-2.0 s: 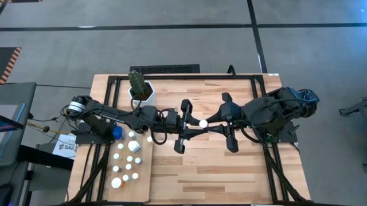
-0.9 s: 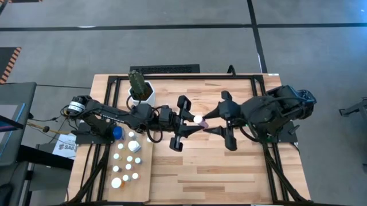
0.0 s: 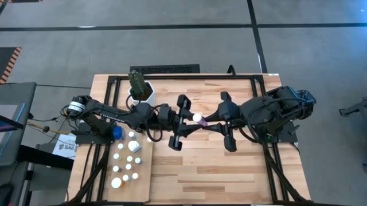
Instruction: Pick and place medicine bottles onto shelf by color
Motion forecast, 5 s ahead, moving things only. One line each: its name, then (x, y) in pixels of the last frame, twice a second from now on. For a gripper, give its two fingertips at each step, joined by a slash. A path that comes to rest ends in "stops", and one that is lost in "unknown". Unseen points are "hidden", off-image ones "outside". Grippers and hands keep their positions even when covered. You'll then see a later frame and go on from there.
pink bottle with white cap: (200, 120) (215, 125) (214, 144) (213, 142) (211, 140) (210, 137) (209, 133) (209, 133) (200, 136) (189, 140) hidden
robot's left gripper: (204, 120)/(203, 125) (210, 128)/(209, 138) (209, 130)/(208, 136) (208, 131)/(208, 137) (209, 132)/(208, 137) (209, 136)/(208, 141) (209, 130)/(209, 136) (209, 131)/(209, 133) (209, 131)/(209, 134) (192, 151)/(193, 154) (156, 160)/(158, 163)
robot's right gripper: (203, 127)/(203, 122) (219, 131)/(219, 126) (220, 146)/(219, 142) (222, 151)/(221, 146) (221, 151)/(222, 146) (217, 143)/(218, 139) (215, 140)/(216, 136) (215, 139)/(215, 135) (218, 136)/(219, 126) (231, 113)/(233, 101) (230, 123)/(233, 113)

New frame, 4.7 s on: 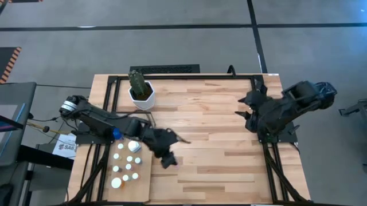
robot's left gripper: (178, 160)/(179, 163) (148, 168)/(150, 170) (144, 172)/(146, 174) (145, 173)/(147, 175) (142, 178)/(144, 181) (144, 179)/(144, 184) stops
robot's right gripper: (235, 111)/(239, 100) (227, 128)/(228, 119) (225, 135)/(224, 126) (225, 139)/(222, 131) stops

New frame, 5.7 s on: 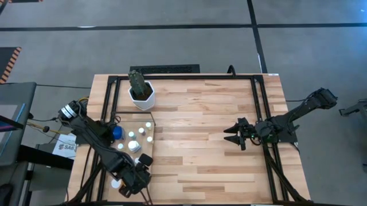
robot's left gripper: (146, 176)/(143, 182) (147, 168)/(143, 175) (157, 144)/(154, 150) (151, 125)/(150, 131) (145, 112)/(145, 118) (139, 109)/(138, 114) (136, 119)/(134, 123) (136, 119)/(133, 124) (140, 123)/(138, 128) (142, 123)/(141, 129) (144, 125)/(143, 131)

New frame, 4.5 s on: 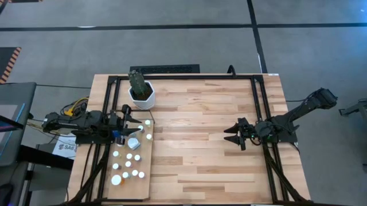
robot's left gripper: (142, 123)/(141, 129) (144, 125)/(143, 131) (144, 125)/(143, 131) (144, 125)/(143, 131) (144, 125)/(143, 131) (143, 125)/(143, 131) (140, 119)/(139, 125) (137, 105)/(139, 110) (135, 100)/(138, 104) (137, 101)/(139, 106) (138, 104)/(140, 108)
robot's right gripper: (224, 138)/(224, 131) (224, 138)/(224, 131) (224, 138)/(224, 131) (225, 125)/(226, 120) (231, 102)/(233, 99) (241, 88)/(244, 87) (245, 84)/(249, 84) (254, 79)/(258, 81) (257, 78)/(261, 80) stops

